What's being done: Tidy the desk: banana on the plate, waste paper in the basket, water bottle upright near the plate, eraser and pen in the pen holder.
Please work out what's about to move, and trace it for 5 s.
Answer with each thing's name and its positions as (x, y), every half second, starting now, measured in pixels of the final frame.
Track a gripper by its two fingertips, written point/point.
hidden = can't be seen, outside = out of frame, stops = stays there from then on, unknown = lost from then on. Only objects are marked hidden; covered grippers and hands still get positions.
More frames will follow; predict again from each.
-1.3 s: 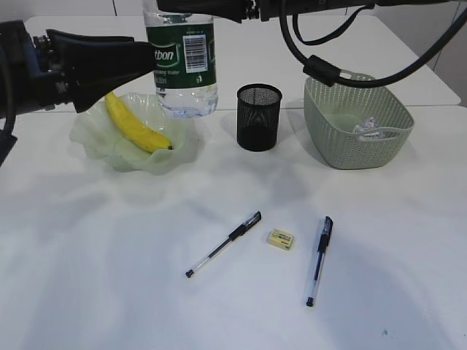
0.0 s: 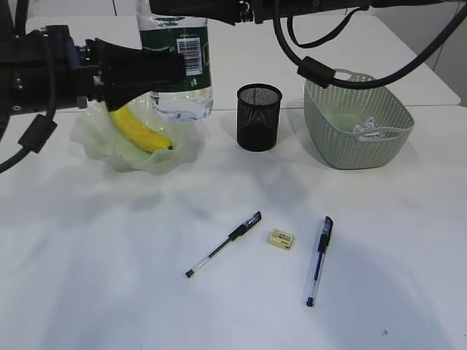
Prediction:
robot's left gripper: (162, 65)/(178, 68) (184, 53)/(200, 56) (182, 51)/(199, 52) (188, 50)/(205, 51) (187, 50)/(203, 50) stops

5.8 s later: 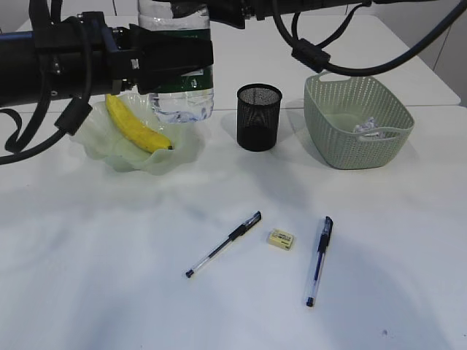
clear water bottle with green label: (176, 36) (176, 37) (173, 36) (168, 31) (165, 31) (152, 32) (153, 37) (154, 42) (154, 43) (155, 44) (156, 48)
robot's left gripper: (189, 50)/(202, 50) (189, 49)/(202, 49) (187, 49)/(199, 49) (184, 46)/(196, 45) (180, 46)/(192, 46) (169, 48)/(182, 48) (167, 50)/(180, 49) (170, 59)/(183, 61) (171, 61)/(184, 63) (171, 61)/(184, 63) (171, 64)/(184, 67)
robot's right gripper: outside/(168, 5) outside/(170, 12) outside/(170, 13) outside outside outside outside (240, 26)/(257, 24) (296, 28)/(319, 17) (336, 28)/(366, 26) (375, 50)/(412, 49)

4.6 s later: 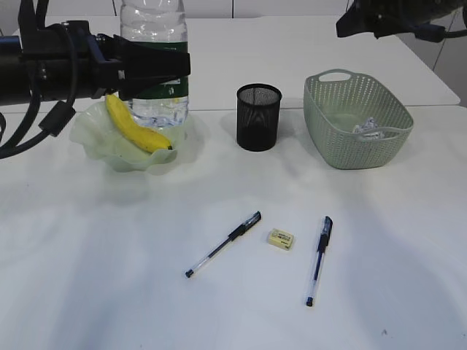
clear water bottle with green label: (155, 44) (156, 49) (154, 62) (145, 68) (133, 70) (122, 59) (107, 44) (94, 48) (96, 70) (99, 97) (95, 115)
robot's left gripper: (171, 60)/(184, 63) (172, 66)/(185, 71) (168, 79)/(182, 88) (153, 88)/(170, 98) (139, 85)/(158, 92) (141, 75)/(160, 86) (119, 52)/(133, 64) (116, 60)/(127, 76) (109, 83)/(120, 98) (114, 114)/(123, 129) (110, 129)/(122, 144)
robot's right gripper: (342, 33)/(373, 33) (382, 51)/(419, 49) (393, 52)/(432, 49) (395, 54)/(434, 50) (396, 54)/(435, 50) (396, 53)/(435, 49) (397, 54)/(437, 49) (398, 54)/(438, 49) (399, 54)/(438, 49) (401, 52)/(441, 46) (402, 49)/(442, 42)

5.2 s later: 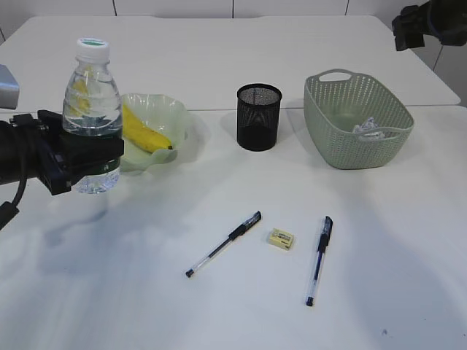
clear water bottle with green label: (93, 119) (99, 141) (102, 154) (112, 162) (134, 165) (143, 161) (145, 158) (147, 155) (151, 153) (157, 154) (157, 152)
robot's left gripper: (105, 129)/(118, 143) (108, 147)/(122, 161) (110, 164)/(123, 178) (116, 166)/(129, 180) (139, 174)/(152, 188) (151, 166)/(163, 180) (152, 166)/(164, 178) (151, 164)/(165, 175) (159, 160)/(173, 170) (162, 160)/(177, 172) (162, 155)/(177, 167)
robot's right gripper: (402, 45)/(442, 38) (402, 39)/(441, 32) (402, 36)/(441, 29) (402, 35)/(440, 28) (401, 34)/(440, 26) (401, 31)/(440, 24) stops

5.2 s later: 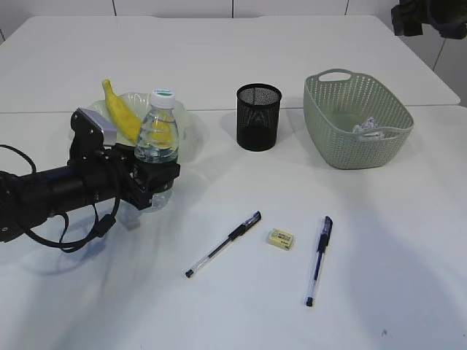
clear water bottle with green label: (157, 152) (158, 152) (157, 153) (157, 154) (157, 155) (156, 155) (156, 155) (156, 155) (156, 156) (154, 157) (151, 160)
robot's left gripper: (162, 155)/(177, 167) (162, 155)/(177, 168) (162, 160)/(177, 173) (162, 160)/(176, 172) (160, 158)/(175, 171) (159, 158)/(176, 171) (159, 158)/(176, 171) (159, 158)/(176, 171) (161, 159)/(178, 174) (161, 151)/(180, 167) (160, 138)/(179, 155)

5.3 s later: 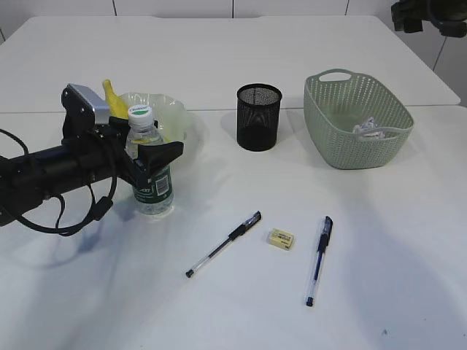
robot's left gripper: (159, 130)/(179, 147) (154, 115)/(177, 134) (146, 98)/(171, 118) (129, 74)/(157, 94) (91, 30)/(126, 47) (43, 14)/(84, 25) outside outside outside outside outside
robot's right gripper: (402, 24)/(440, 16) (402, 24)/(440, 16) (402, 26)/(441, 17) (413, 12)/(453, 3) (427, 5)/outside (392, 25)/(431, 11) (355, 59)/(386, 43) (348, 86)/(372, 67) (328, 97)/(343, 74) (310, 114)/(324, 87) (289, 163)/(303, 138)

